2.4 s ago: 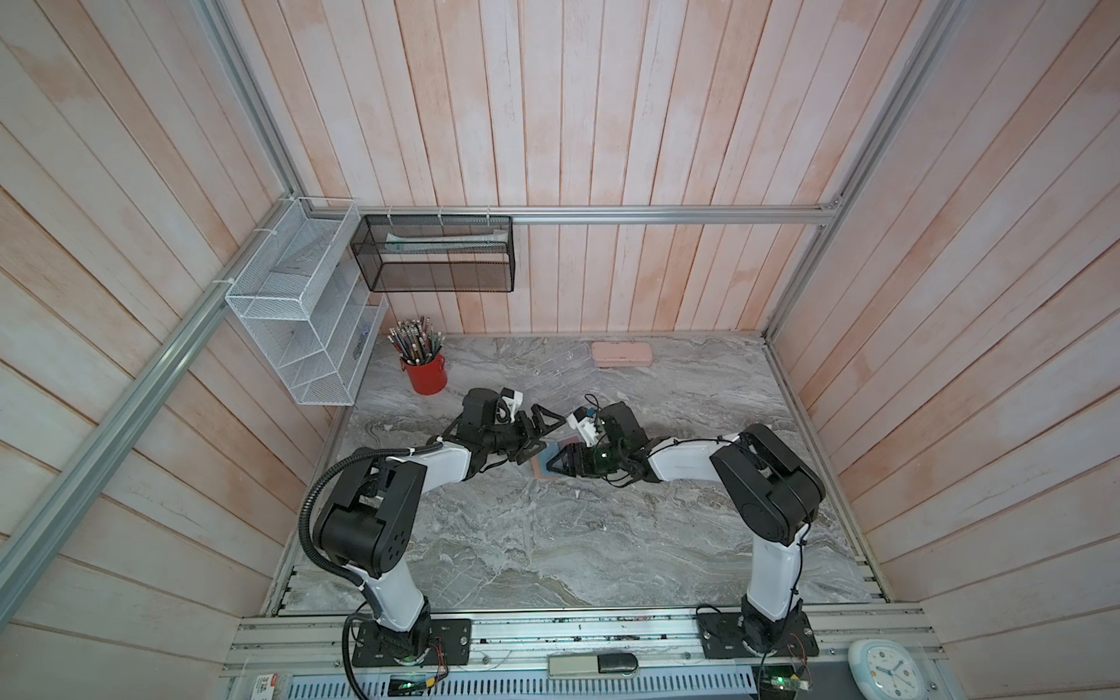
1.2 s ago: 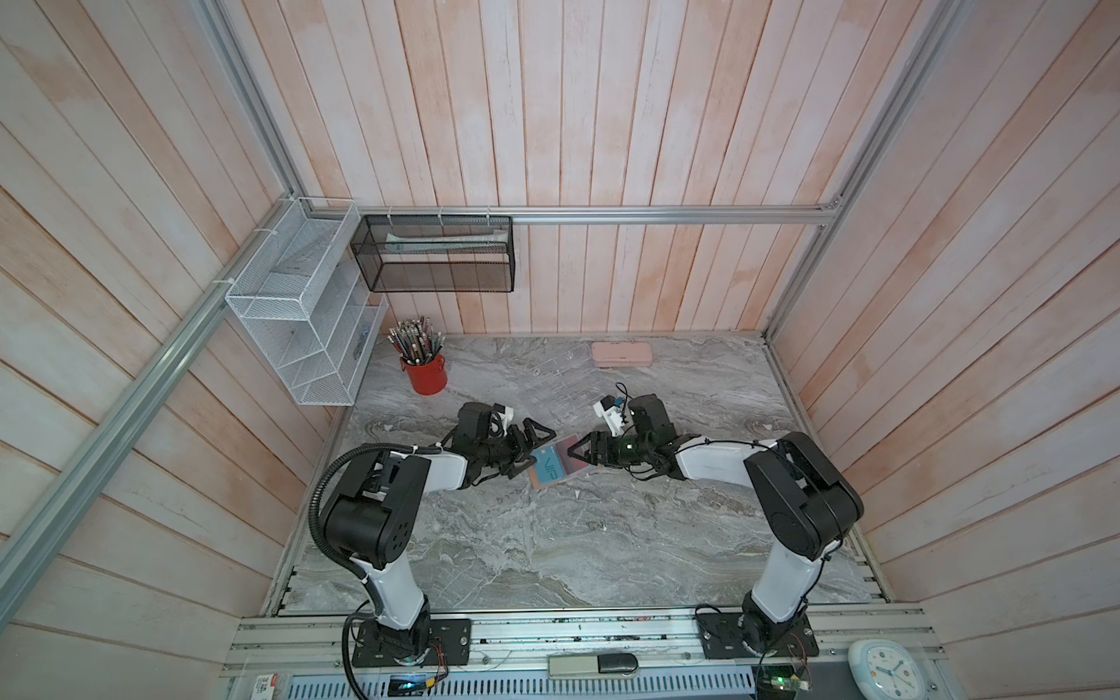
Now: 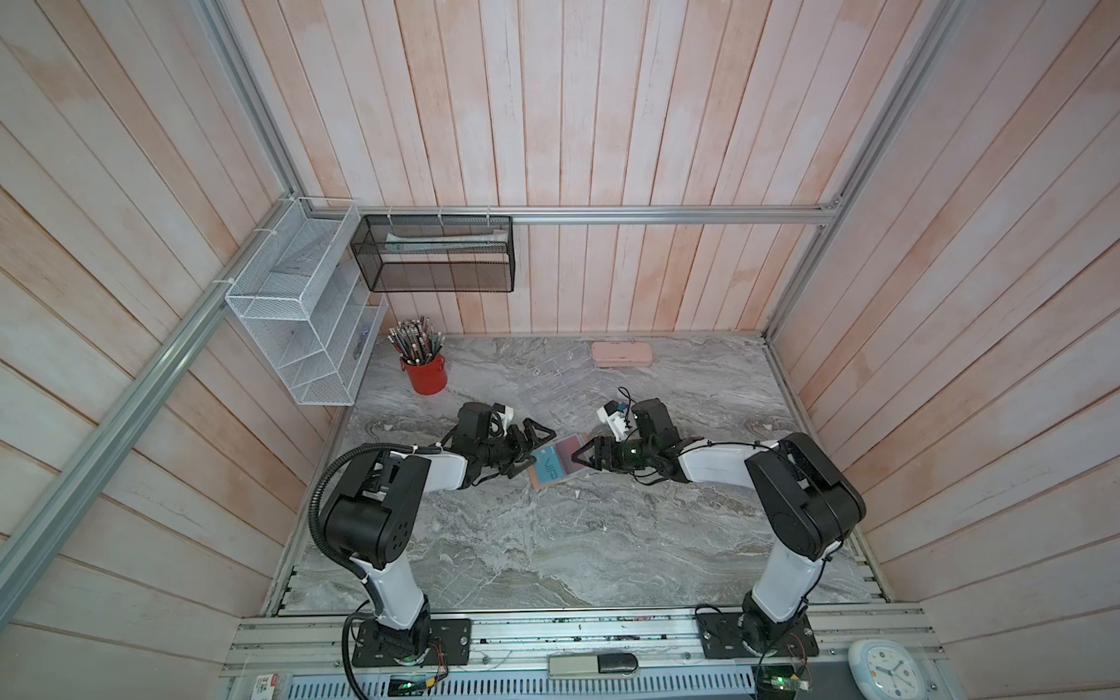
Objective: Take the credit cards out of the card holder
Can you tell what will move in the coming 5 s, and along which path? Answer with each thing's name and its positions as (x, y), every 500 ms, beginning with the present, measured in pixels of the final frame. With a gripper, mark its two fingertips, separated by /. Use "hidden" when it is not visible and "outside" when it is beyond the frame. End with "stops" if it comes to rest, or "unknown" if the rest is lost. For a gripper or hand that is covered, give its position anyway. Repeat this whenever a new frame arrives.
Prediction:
red credit card: (572, 453) (570, 453) (567, 452) hidden hidden (549, 462) stops
robot's left gripper: (536, 458)/(555, 435) (536, 458)/(555, 435) (533, 457)/(551, 433) (531, 459)/(549, 434) (526, 457)/(543, 432) (527, 447)/(543, 422) (530, 436)/(546, 410) (528, 403)/(543, 378) (519, 394)/(537, 370) stops
robot's right gripper: (573, 458)/(590, 461) (564, 456)/(580, 459) (553, 457)/(567, 458) (547, 458)/(559, 460) (542, 465)/(554, 467) (547, 463)/(560, 466) (583, 394)/(602, 397) (599, 359)/(622, 363) (586, 359)/(606, 363) (577, 369)/(594, 374) (576, 389)/(594, 393)

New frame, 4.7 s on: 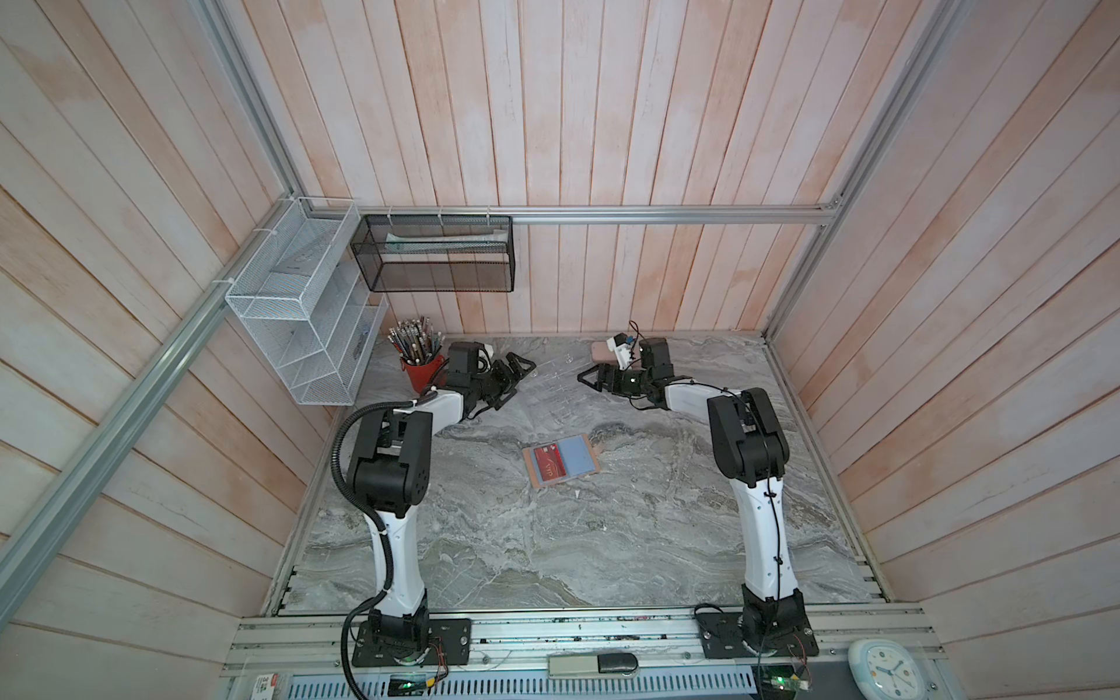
robot's left gripper: (517, 389)/(535, 365) (514, 390)/(533, 366) (514, 396)/(533, 372) (506, 397)/(527, 374) (525, 430)/(543, 405) (540, 443)/(554, 416) (540, 454)/(554, 426) (539, 458)/(553, 430) stops
robot's right gripper: (577, 377)/(594, 382) (575, 387)/(593, 390) (575, 390)/(595, 393) (586, 394)/(607, 395) (569, 444)/(586, 444) (567, 461)/(579, 464) (563, 464)/(571, 467) (561, 462)/(568, 465) (560, 466)/(566, 468) stops

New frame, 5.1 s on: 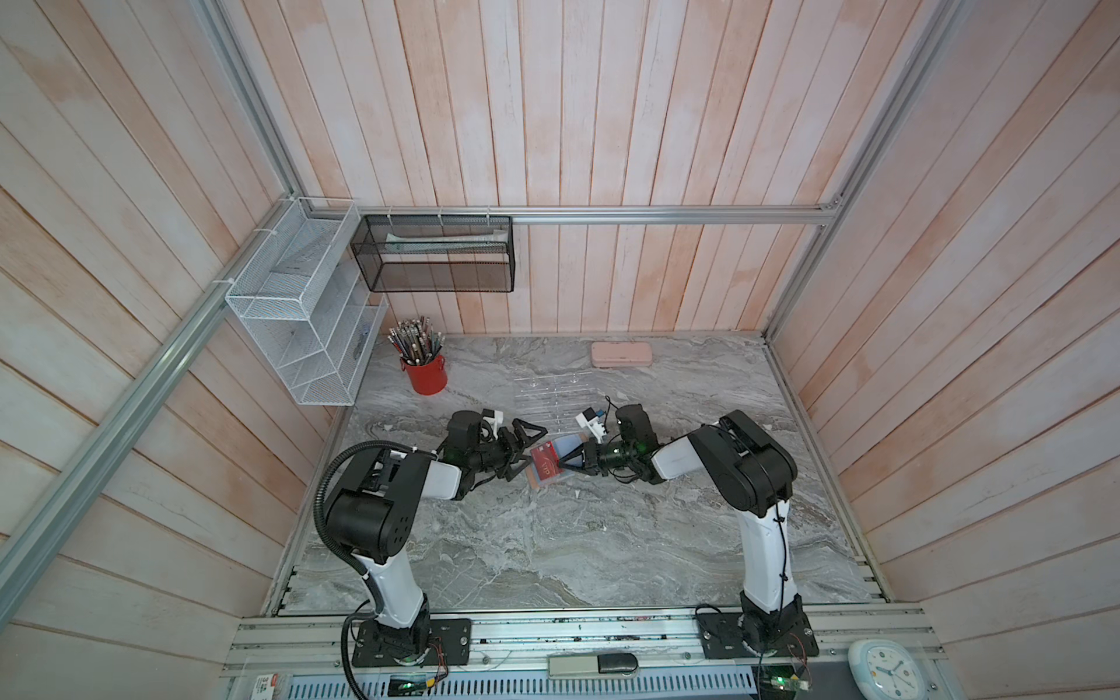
red credit card: (546, 460) (549, 459) (553, 457) (558, 455) (560, 446) (566, 432) (571, 427) (568, 432) (561, 430) stops
robot's left gripper: (532, 458)/(546, 432) (532, 458)/(545, 432) (532, 458)/(546, 432) (532, 458)/(547, 433) (531, 458)/(548, 433) (529, 455)/(548, 429) (516, 420)/(543, 399) (514, 435)/(547, 417) (518, 436)/(546, 410) (527, 441)/(547, 407) (531, 443)/(546, 410)
robot's right gripper: (558, 464)/(558, 464) (559, 464)/(559, 464) (565, 464)/(566, 464) (571, 462)/(571, 462) (572, 451)/(572, 451) (578, 432)/(578, 432) (582, 429)/(582, 429) (574, 431)/(574, 431) (565, 435)/(565, 435) stops

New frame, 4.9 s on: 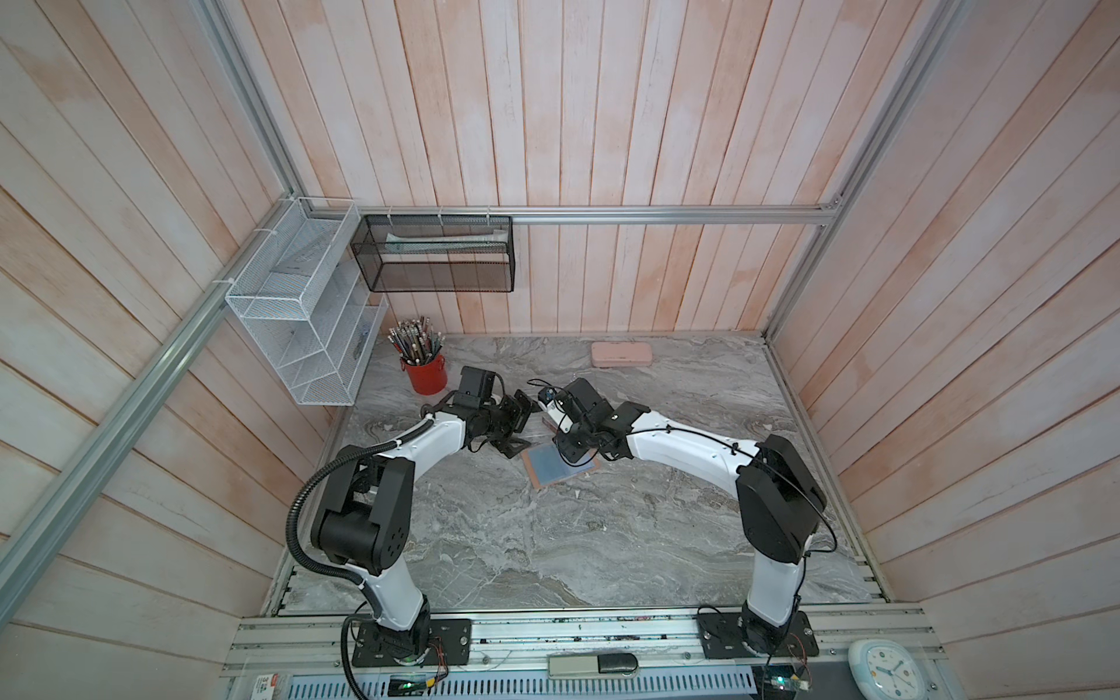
red credit card: (553, 429) (553, 429) (551, 430) (551, 430) (552, 431) (553, 432) (553, 433) (553, 430) (548, 414) (539, 390) (543, 395)
robot's left gripper: (530, 442)/(546, 409) (533, 437)/(545, 409) (540, 435)/(547, 417) (539, 433)/(544, 418) (542, 430)/(547, 417) (544, 428)/(545, 423) (544, 428)/(545, 427) (543, 430)/(544, 430) (534, 404)/(534, 403) (523, 390)/(523, 389) (525, 397)/(525, 396)
robot's right gripper: (564, 436)/(564, 436) (561, 436)/(562, 436) (562, 440)/(563, 440) (562, 440)/(563, 440) (564, 440)/(564, 439) (564, 442)/(565, 441) (566, 442)/(566, 441) (560, 433)/(575, 416) (567, 424)/(593, 403) (574, 418)/(605, 401) (569, 417)/(607, 399)

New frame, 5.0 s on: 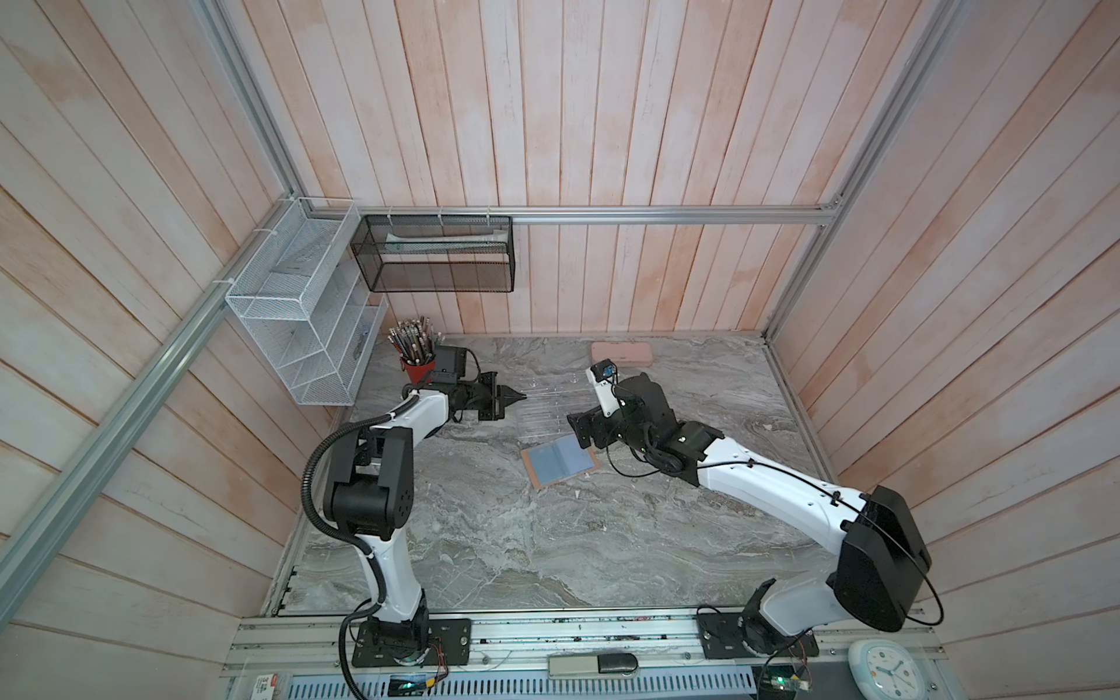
robot's left gripper: (525, 397)/(525, 396) (527, 401)/(527, 401) (524, 407)/(524, 407) (524, 410)/(523, 409) (524, 411)/(524, 410) (526, 414)/(526, 413) (525, 414)/(525, 413) (524, 412)/(524, 408) (515, 406)/(515, 402) (506, 411)/(509, 394) (474, 413)/(497, 378)
robot's right gripper: (569, 417)/(607, 399) (568, 416)/(606, 400) (566, 418)/(604, 403) (567, 420)/(605, 405) (568, 420)/(605, 406) (568, 421)/(606, 407) (569, 422)/(607, 408) (569, 422)/(607, 408) (568, 423)/(605, 408) (554, 417)/(588, 403) (538, 417)/(566, 410)

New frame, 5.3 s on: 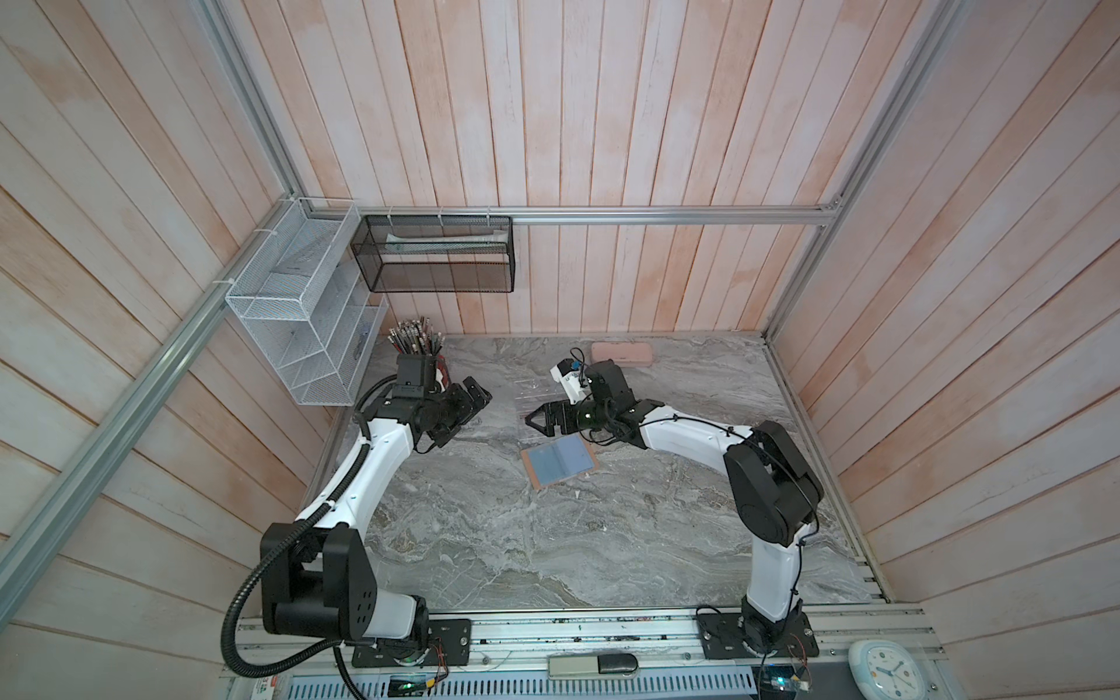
robot's left gripper: (461, 425)/(491, 396) (442, 414)/(480, 395) (443, 400)/(480, 382) (445, 401)/(480, 383) (449, 402)/(483, 384) (453, 403)/(486, 387) (461, 402)/(496, 388) (469, 398)/(506, 390) (471, 402)/(508, 398) stops
robot's right gripper: (526, 420)/(552, 414) (512, 419)/(536, 414) (511, 422)/(536, 417) (504, 412)/(529, 407) (505, 409)/(529, 405) (506, 411)/(530, 407) (512, 411)/(537, 406) (535, 432)/(565, 424) (538, 473)/(570, 461) stops

